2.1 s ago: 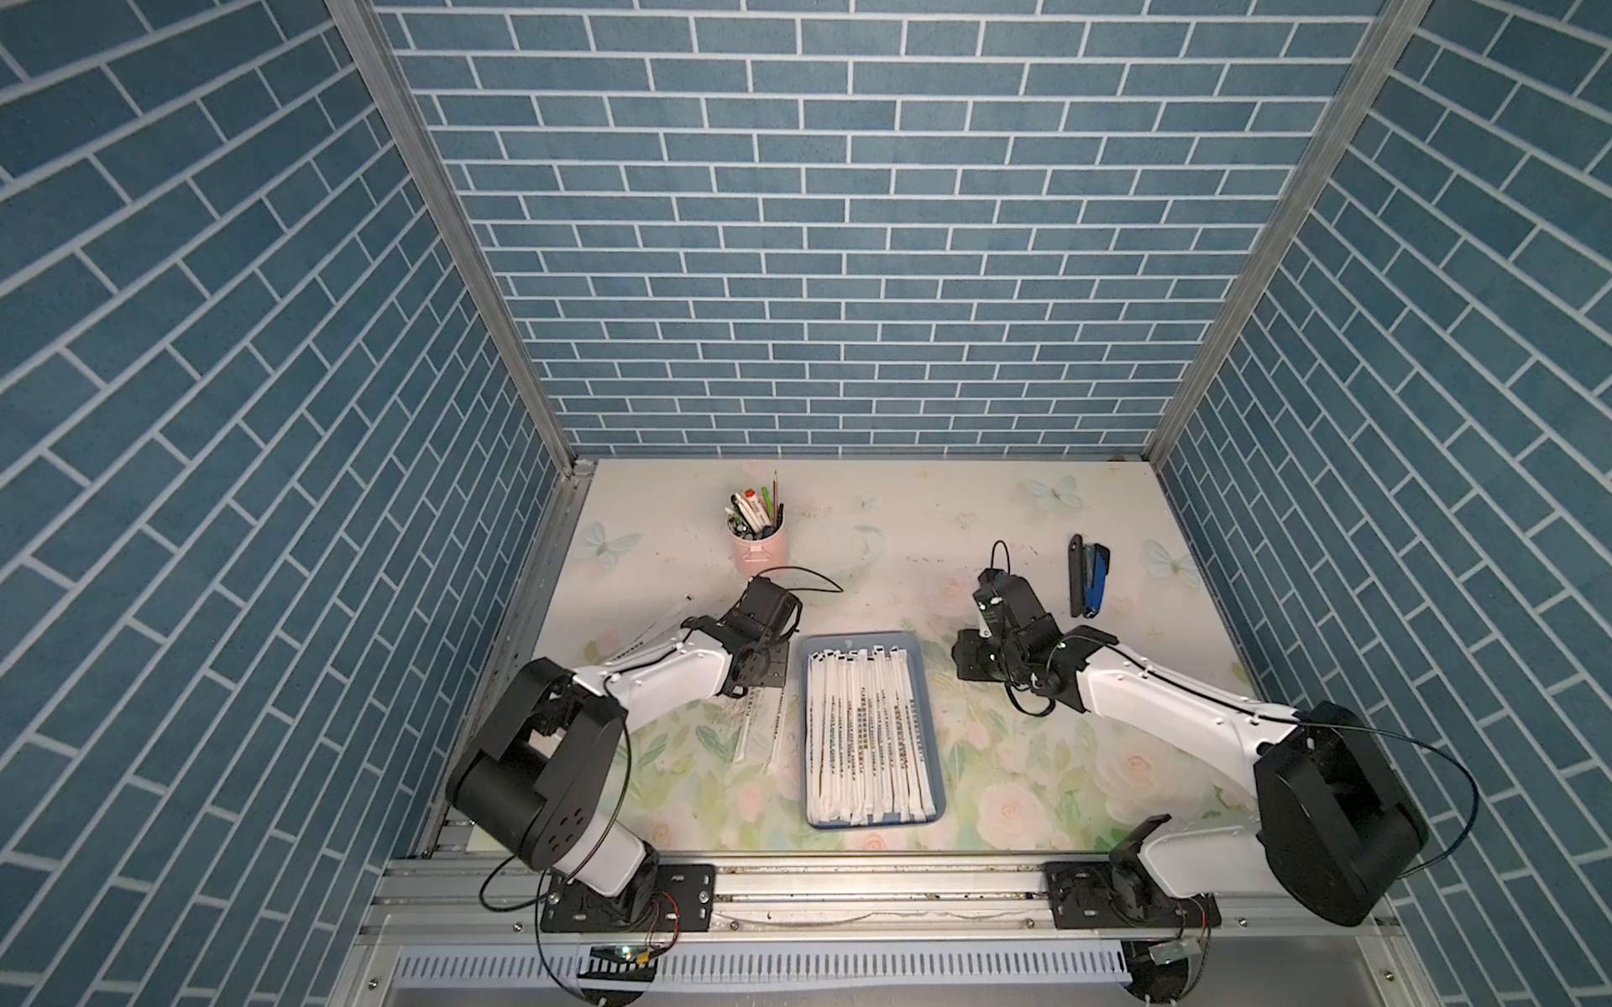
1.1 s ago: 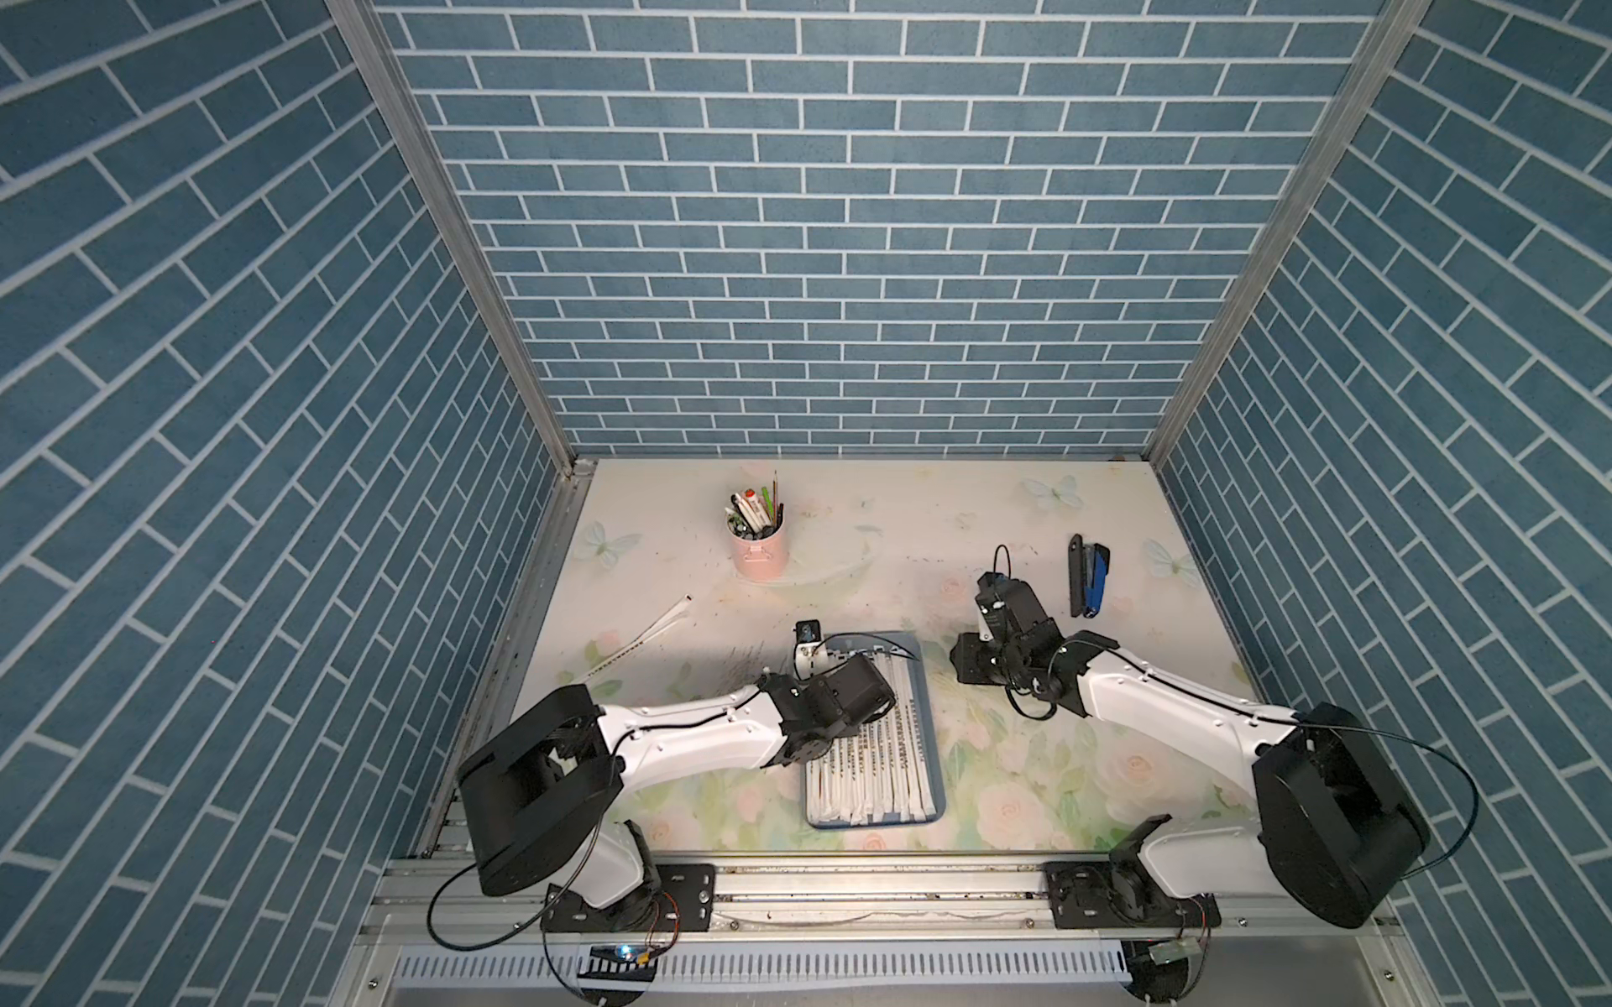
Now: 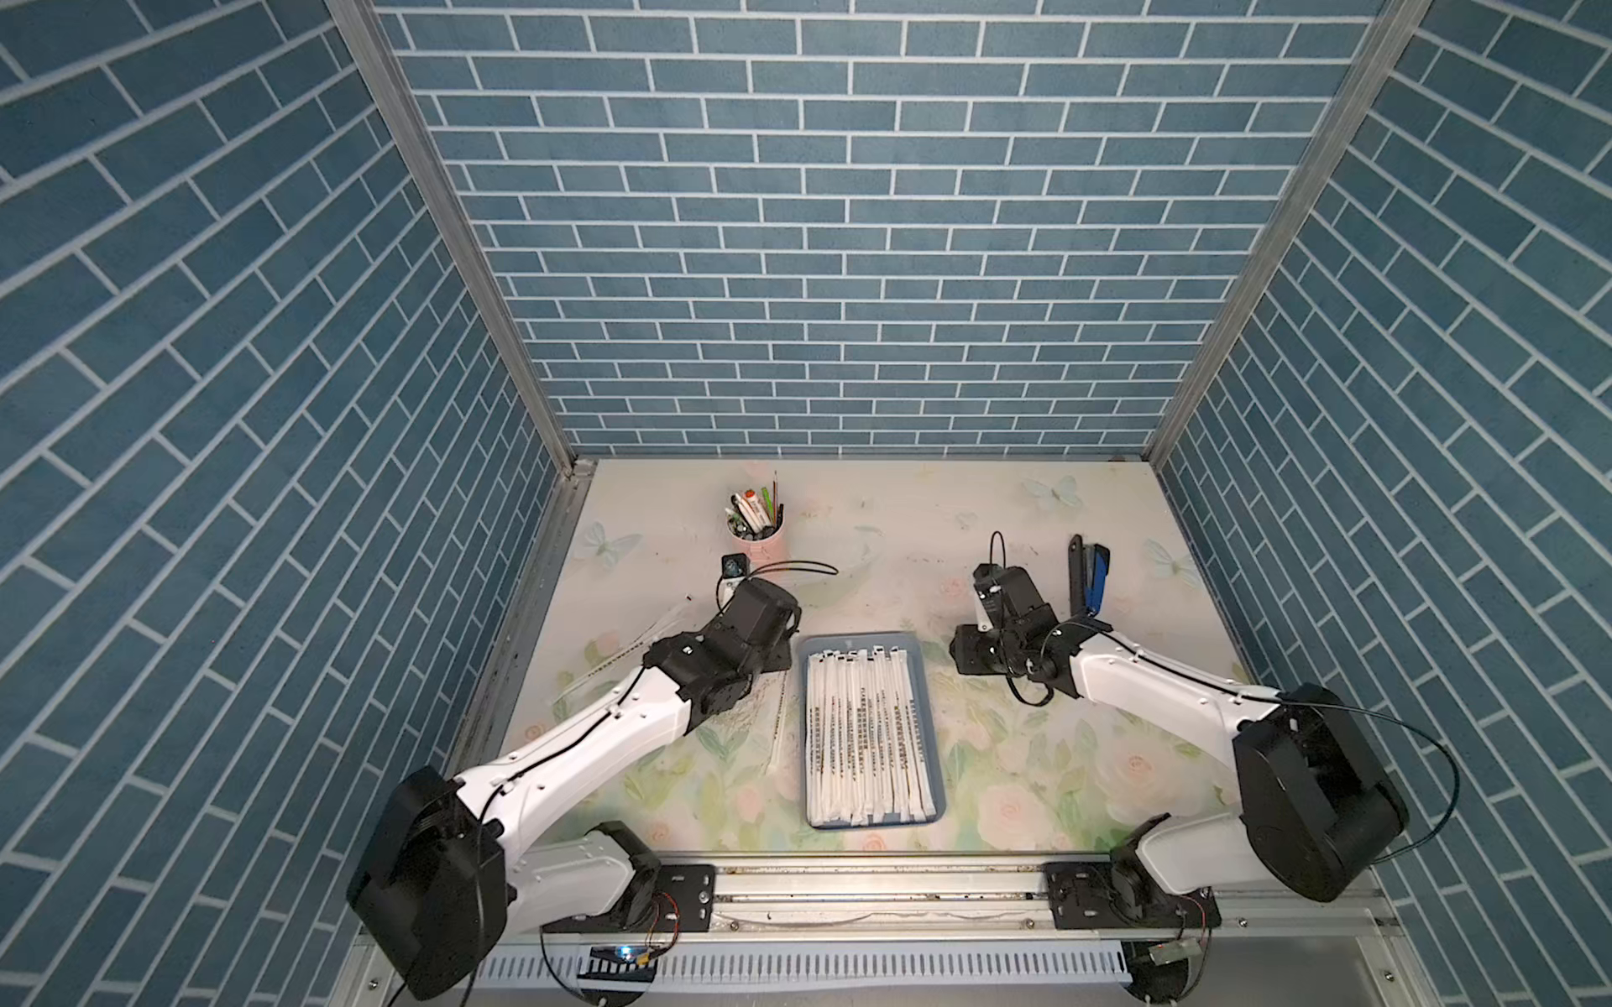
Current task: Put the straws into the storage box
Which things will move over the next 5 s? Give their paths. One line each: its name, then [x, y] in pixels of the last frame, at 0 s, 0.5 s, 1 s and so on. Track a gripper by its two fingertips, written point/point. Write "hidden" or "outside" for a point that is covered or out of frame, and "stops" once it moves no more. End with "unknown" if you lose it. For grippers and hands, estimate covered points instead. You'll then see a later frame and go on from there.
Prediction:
white paper-wrapped straw: [781, 712] [781, 712] [778, 712] [763, 712] [795, 702] [859, 723] stops
robot's left gripper: [747, 633]/[780, 629] [757, 672]/[784, 674] [772, 678]/[792, 680] [767, 678]/[770, 678] [803, 636]/[806, 635] [877, 697]/[879, 696] [863, 706]/[881, 705] [722, 611]/[761, 603] [600, 631]/[640, 619] [586, 646]/[619, 630] [609, 677]/[639, 658]

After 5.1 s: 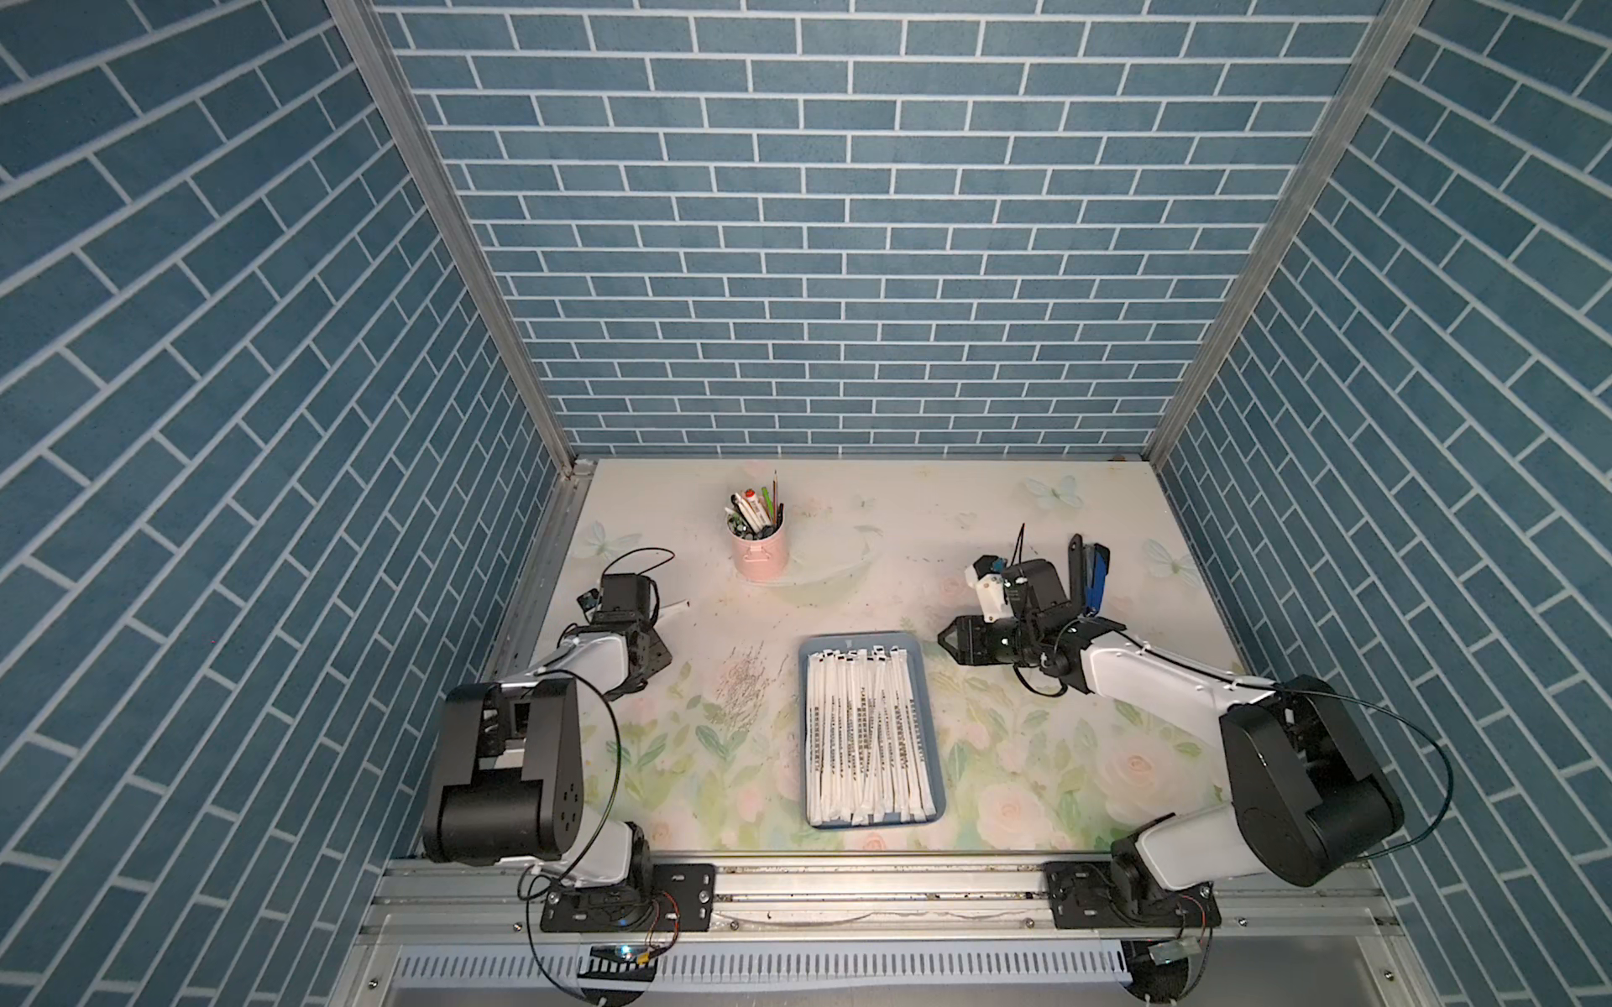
white paper-wrapped straw: [627, 644] [627, 644] [627, 644] [639, 647] [696, 666] [746, 687] [745, 688] [740, 692] [728, 705] [774, 684] [868, 724]
white paper-wrapped straw: [614, 639] [614, 624] [616, 628] [635, 645] [697, 673] [756, 690] stops
robot's left gripper: [619, 677]/[649, 657] [578, 616]/[609, 597] [585, 612]/[615, 597] [599, 656]/[625, 638] [692, 685]/[717, 665] [714, 667]/[738, 656] [715, 684]/[736, 677] [723, 686]/[738, 681] [720, 695]/[724, 694] [782, 636]/[785, 636] [875, 701]/[877, 701]

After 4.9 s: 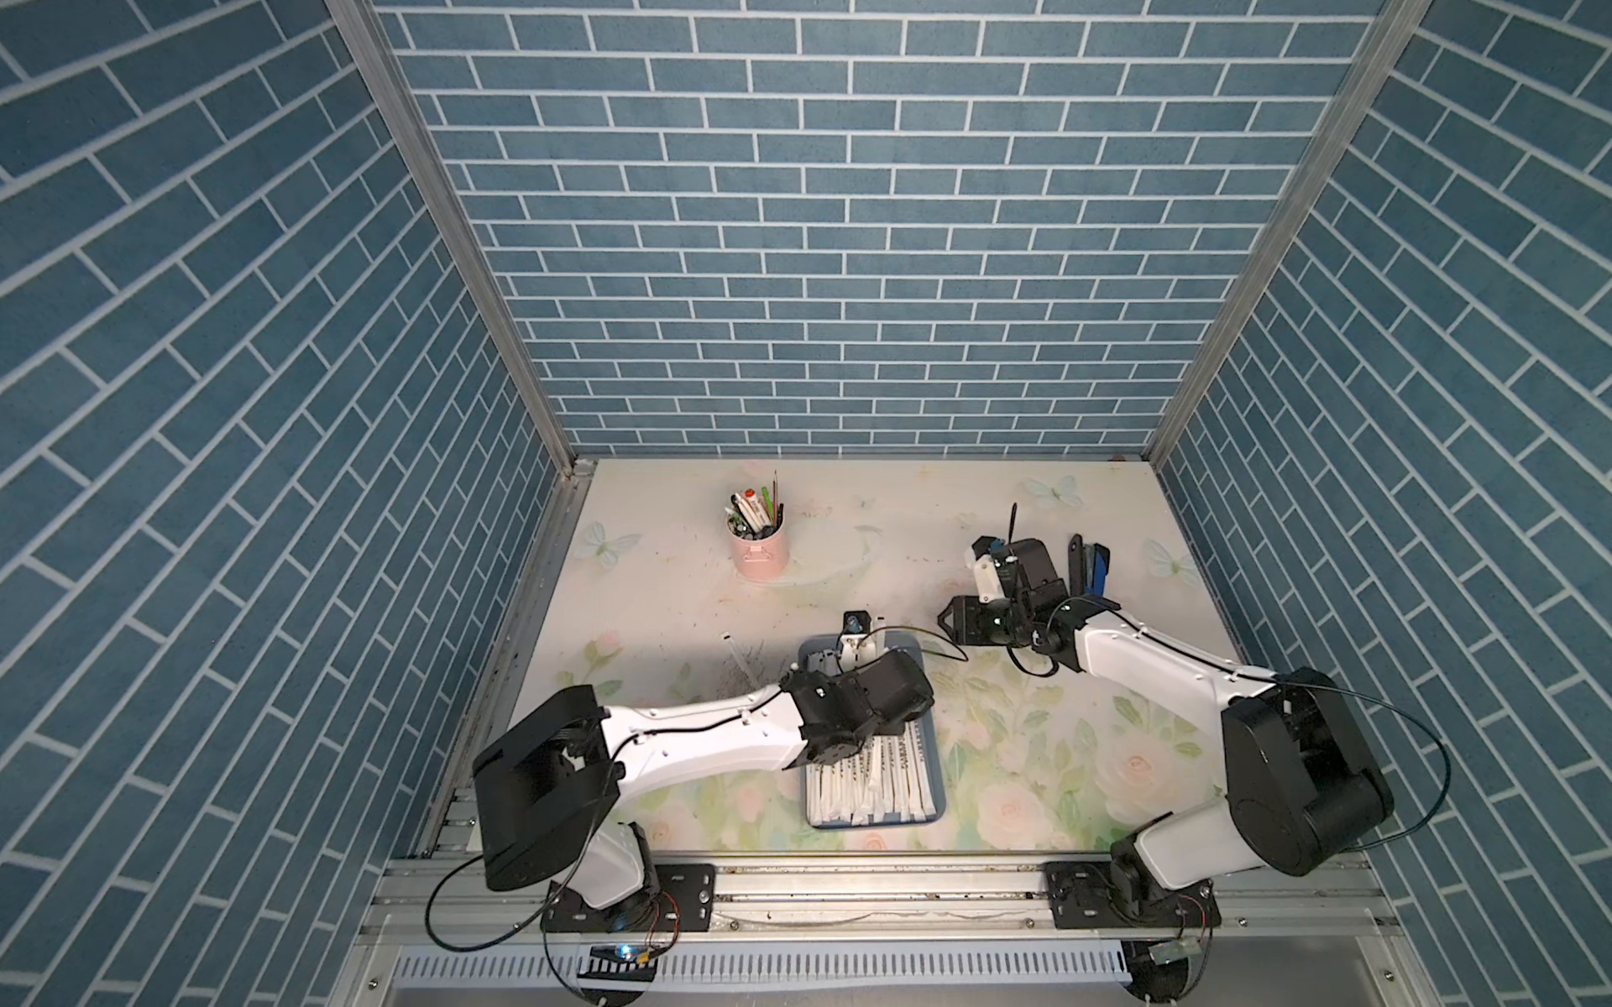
white paper-wrapped straw: [756, 690] [756, 690] [756, 690] [756, 690] [757, 695] [758, 702] [758, 711] [759, 717] [760, 711] [784, 688] [876, 702]
robot's left gripper: [875, 692]/[877, 692] [870, 719]/[872, 719] [852, 705]/[869, 704] [738, 675]/[768, 665] [746, 690]/[768, 684] [757, 689]/[759, 688] [757, 643]/[759, 643] [745, 691]/[763, 688] [754, 688]/[756, 688] [789, 636]/[791, 636] [884, 690]/[886, 690]

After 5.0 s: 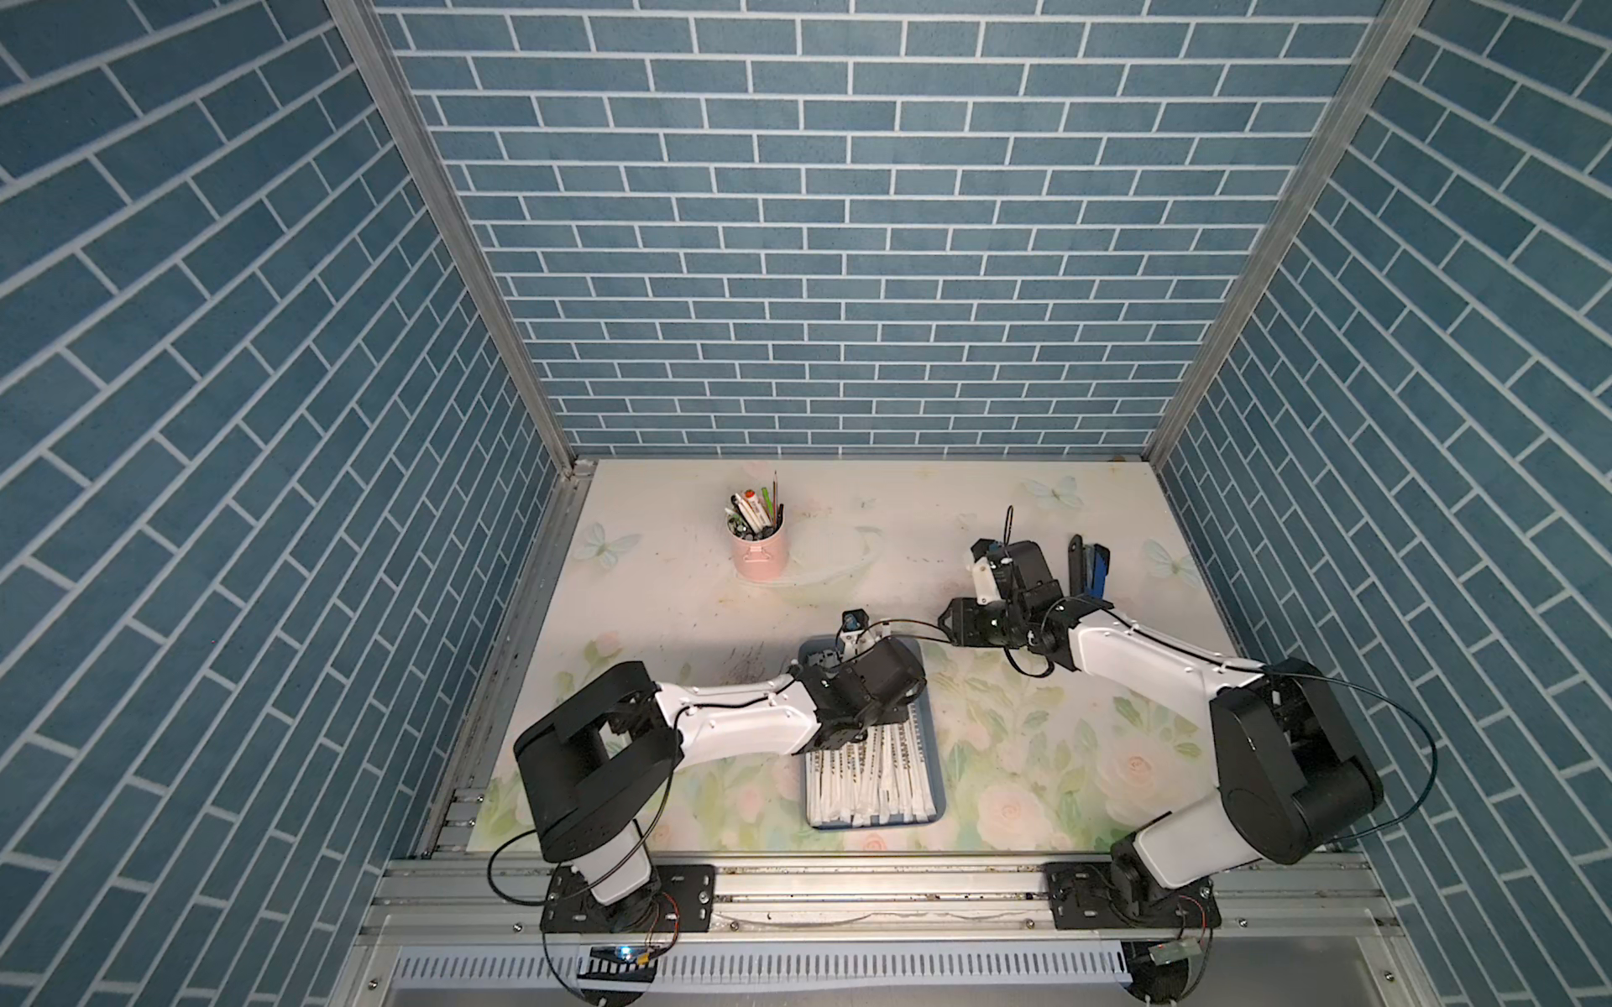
robot's left gripper: [884, 690]/[886, 690] [885, 697]/[897, 696] [781, 609]/[824, 603] [794, 622]/[833, 620] [877, 661]/[903, 664] [896, 672]/[904, 672] [892, 690]/[900, 690] [885, 670]/[905, 670] [805, 637]/[838, 637] [582, 641]/[634, 613] [622, 600]/[686, 592]
robot's right gripper: [938, 622]/[962, 623] [938, 622]/[962, 623] [977, 578]/[1016, 578] [978, 575]/[1010, 580] [984, 602]/[1017, 607] [982, 610]/[1014, 616] [980, 614]/[1012, 620] [978, 614]/[1010, 620] [991, 611]/[1028, 618] [1071, 582]/[1127, 591] [1078, 591]/[1131, 598]

